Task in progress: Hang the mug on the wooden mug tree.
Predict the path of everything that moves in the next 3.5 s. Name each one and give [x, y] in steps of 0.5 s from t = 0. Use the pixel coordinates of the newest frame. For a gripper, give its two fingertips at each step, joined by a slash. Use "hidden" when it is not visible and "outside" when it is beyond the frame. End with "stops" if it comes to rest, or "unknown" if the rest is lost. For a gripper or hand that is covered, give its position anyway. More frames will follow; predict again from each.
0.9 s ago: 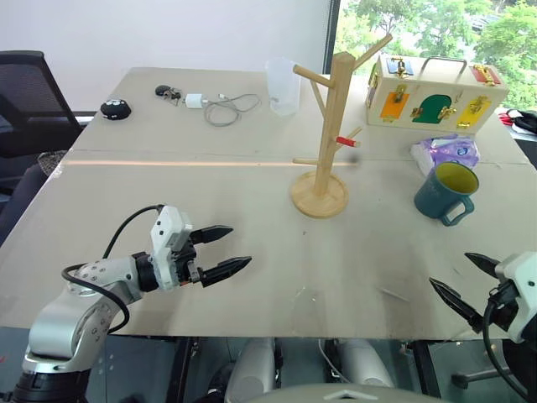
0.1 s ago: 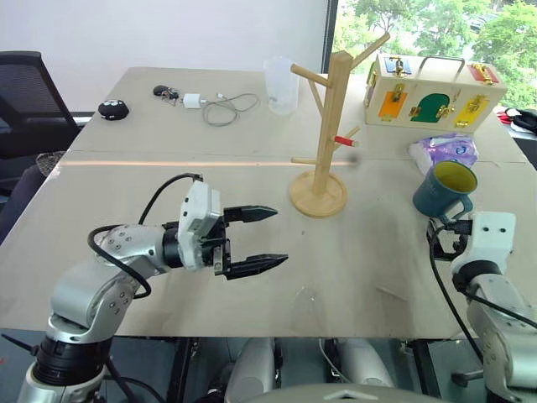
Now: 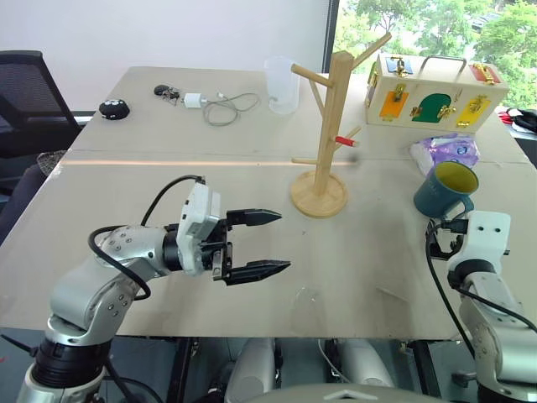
teal mug with yellow interior: [446, 192] [447, 192] [446, 191] [446, 191] [449, 197] [411, 187] [373, 170] [328, 165]
left gripper: [282, 216]/[291, 263] [280, 217]/[289, 264] [279, 218]/[287, 265] [279, 217]/[289, 265] [274, 212]/[285, 259] [262, 196]/[276, 242] [226, 207]/[236, 249] [220, 202]/[232, 243]
right gripper: [433, 221]/[471, 218] [449, 216]/[485, 215] [462, 212]/[495, 212] [466, 207]/[484, 205] [472, 202]/[478, 201] [432, 194]/[436, 189] [397, 164]/[400, 156] [351, 156]/[353, 148]

